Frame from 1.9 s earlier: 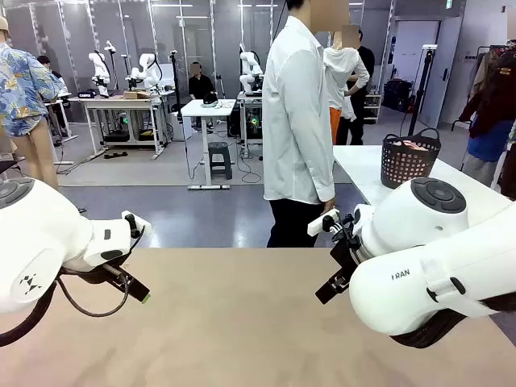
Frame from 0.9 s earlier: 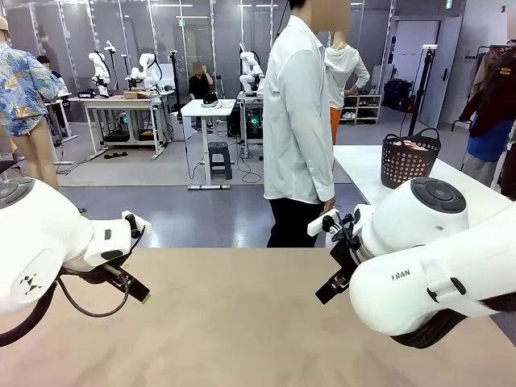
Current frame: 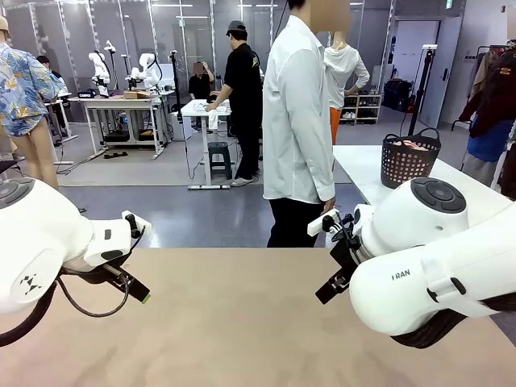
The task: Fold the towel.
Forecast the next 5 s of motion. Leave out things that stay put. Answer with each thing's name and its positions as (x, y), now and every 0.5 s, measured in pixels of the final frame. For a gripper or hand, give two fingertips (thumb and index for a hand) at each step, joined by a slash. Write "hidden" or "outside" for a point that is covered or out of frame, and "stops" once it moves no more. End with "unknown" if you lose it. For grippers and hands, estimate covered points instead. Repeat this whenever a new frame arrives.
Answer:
black perforated basket: (410, 161) (410, 161) (410, 161) (410, 161) (410, 161) (410, 161) (410, 161) (407, 160) (386, 160) (338, 179) (344, 213)
pink towel: (407, 161) hidden hidden (407, 161) (407, 161) (407, 161) (407, 161) (405, 161) (385, 162) (336, 180) (342, 214)
hand on the left: (333, 213)/(327, 219) (332, 211)/(323, 217) (331, 210)/(319, 216) (331, 210)/(319, 216) (331, 210)/(319, 215) (330, 208)/(318, 213) (354, 175)/(350, 184) (390, 133)/(397, 146) (368, 148)/(373, 160) (311, 155)/(316, 172) (303, 165)/(308, 181)
hand on the right: outside outside outside outside outside outside (343, 141)/(347, 148) (383, 123)/(394, 129) (387, 130)/(395, 136) (348, 144)/(359, 148) (364, 167)/(379, 173)
robot's left gripper: (147, 300)/(121, 281) (148, 295)/(121, 279) (130, 254)/(111, 249) (26, 209)/(31, 229) outside outside stops
robot's right gripper: (348, 280)/(321, 300) (352, 255)/(323, 273) (368, 243)/(339, 250) (428, 234)/(416, 213) outside outside outside stops

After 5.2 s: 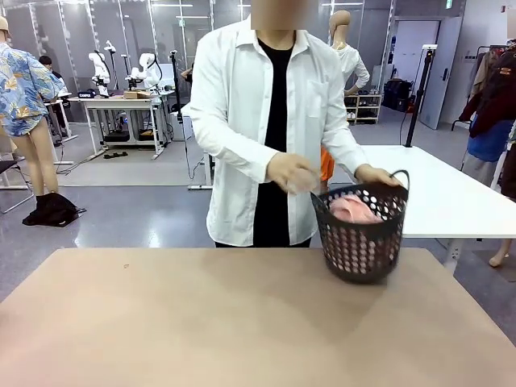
black perforated basket: (361, 231) (374, 242) stops
pink towel: (359, 231) (368, 250) (364, 175) (228, 235) (220, 251) (211, 266) (218, 239) (230, 216) (227, 243) (221, 250) (216, 252)
hand on the left: (313, 169)/(318, 185) (369, 228)/(381, 240) (335, 142)/(337, 164) (169, 193)/(163, 209) (216, 195)/(212, 208) (263, 197)/(262, 207) (245, 130)/(244, 139) (189, 112)/(187, 120) (146, 194)/(150, 206) (115, 212)/(129, 224) (103, 193)/(115, 205)
hand on the right: (385, 179)/(401, 185) (404, 198)/(420, 203) (406, 199)/(418, 203) (406, 200)/(418, 202) (359, 200)/(369, 205) (312, 200)/(320, 208) (279, 184)/(282, 191) (278, 173)/(270, 181) (300, 194)/(288, 206) (315, 193)/(298, 204) (335, 198)/(317, 209)

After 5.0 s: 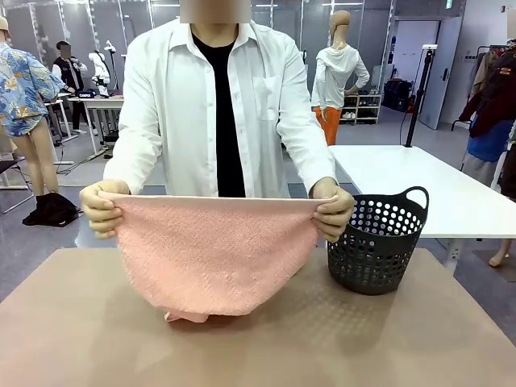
pink towel: (216, 252) (220, 260) (221, 258) (219, 249) (216, 246) (214, 243) (214, 241) (214, 240) stops
hand on the left: (103, 193)/(115, 205) (111, 202)/(123, 214) (114, 198)/(125, 210) (110, 189)/(121, 201) (104, 184)/(115, 196) (100, 181)/(110, 193) (99, 177)/(109, 189) (98, 174)/(107, 187) stops
hand on the right: (335, 198)/(317, 209) (339, 206)/(322, 217) (341, 204)/(325, 214) (343, 194)/(328, 204) (342, 190)/(326, 199) (341, 186)/(326, 195) (343, 183)/(327, 192) (344, 181)/(328, 191) (344, 180)/(328, 189) stops
robot's left gripper: outside outside outside outside outside outside outside/(43, 155) (70, 184)/(98, 151) (104, 188)/(123, 156) (113, 195)/(131, 163) (116, 210)/(133, 178)
robot's right gripper: outside outside outside (484, 145)/(485, 152) (460, 150)/(462, 167) (452, 148)/(456, 167) (394, 140)/(409, 168) (349, 151)/(368, 181) (331, 151)/(346, 180) (320, 157)/(327, 189) (317, 169)/(323, 202)

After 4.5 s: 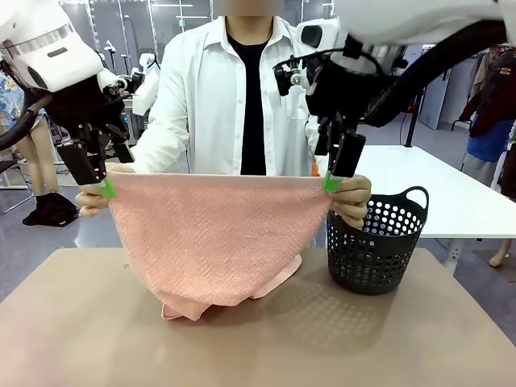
pink towel: (214, 237) (214, 236) (214, 236) (214, 236) (214, 236) (213, 236) (213, 235) (215, 229) (218, 223) (221, 233) (219, 248)
hand on the left: (101, 173)/(109, 189) (99, 172)/(108, 188) (97, 171)/(108, 188) (96, 171)/(107, 188) (94, 172)/(105, 190) (94, 175)/(104, 194) (96, 181)/(100, 199) (134, 176)/(135, 191) (172, 170)/(170, 184) (203, 178)/(201, 192) (219, 176)/(218, 190)
hand on the right: (344, 179)/(329, 188) (343, 177)/(329, 186) (343, 176)/(329, 185) (342, 174)/(329, 183) (342, 172)/(330, 182) (342, 172)/(333, 183) (337, 173)/(341, 187) (307, 169)/(308, 179) (277, 164)/(274, 172) (265, 169)/(260, 177) (272, 177)/(263, 188)
robot's left gripper: (113, 195)/(131, 163) (116, 210)/(133, 178) (130, 207)/(134, 198) (133, 207)/(137, 200) stops
robot's right gripper: (320, 157)/(327, 189) (317, 169)/(323, 202) (312, 193)/(313, 201) (310, 195)/(310, 196) stops

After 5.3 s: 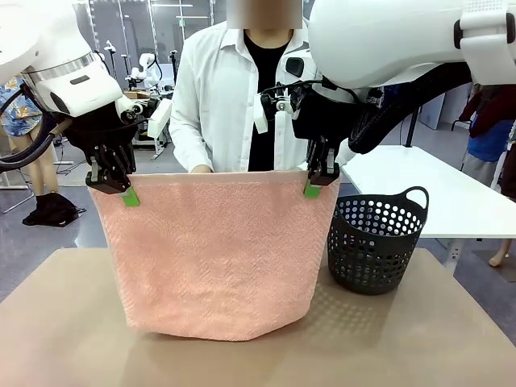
pink towel: (215, 249) (216, 232) (220, 229) (225, 231) (232, 228) (238, 231) (233, 236) (223, 239) (215, 242) stops
hand on the left: (209, 174)/(203, 189) (164, 123)/(157, 139) (228, 109)/(226, 124) (268, 119)/(270, 132) (229, 181)/(228, 193) (212, 199)/(210, 212) (179, 190)/(177, 204) (128, 172)/(125, 185) (89, 163)/(88, 175) (94, 168)/(101, 179) (96, 167)/(105, 179)
hand on the right: (284, 177)/(274, 189) (284, 136)/(274, 153) (280, 121)/(278, 133) (278, 122)/(277, 133) (284, 119)/(287, 130) (283, 113)/(279, 123) (296, 126)/(290, 137) (318, 147)/(319, 162) (335, 166)/(337, 181) (334, 167)/(326, 178) (333, 167)/(323, 177)

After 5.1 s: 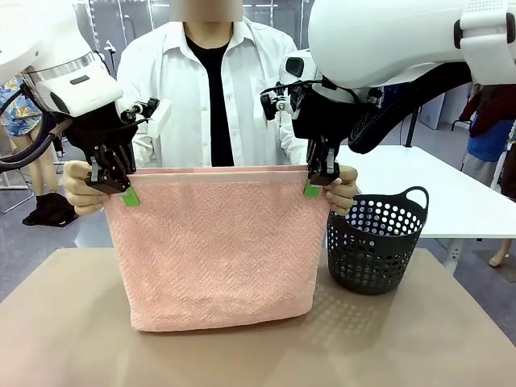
pink towel: (217, 244) (219, 243) (220, 241) (220, 239) (220, 232) stops
hand on the left: (97, 167)/(106, 179) (105, 165)/(112, 176) (114, 160)/(118, 172) (115, 157)/(119, 168) (108, 149)/(115, 162) (104, 146)/(112, 159) (102, 147)/(109, 159) (100, 147)/(106, 158) stops
hand on the right: (332, 167)/(322, 177) (333, 166)/(324, 176) (332, 162)/(324, 173) (330, 162)/(319, 168) (334, 155)/(324, 162) (334, 152)/(325, 159) (333, 151)/(324, 159) stops
robot's left gripper: (136, 204)/(136, 203) (133, 210)/(140, 196) (128, 211)/(142, 184) (124, 180)/(140, 147) (132, 172)/(146, 141) (134, 179)/(147, 149) (141, 183)/(144, 177) (143, 184)/(143, 183) stops
robot's right gripper: (309, 195)/(309, 196) (308, 186)/(310, 199) (308, 171)/(312, 202) (303, 143)/(307, 175) (296, 139)/(301, 169) (294, 150)/(300, 178) (296, 169)/(300, 184) (297, 173)/(299, 182) (298, 178)/(299, 180) stops

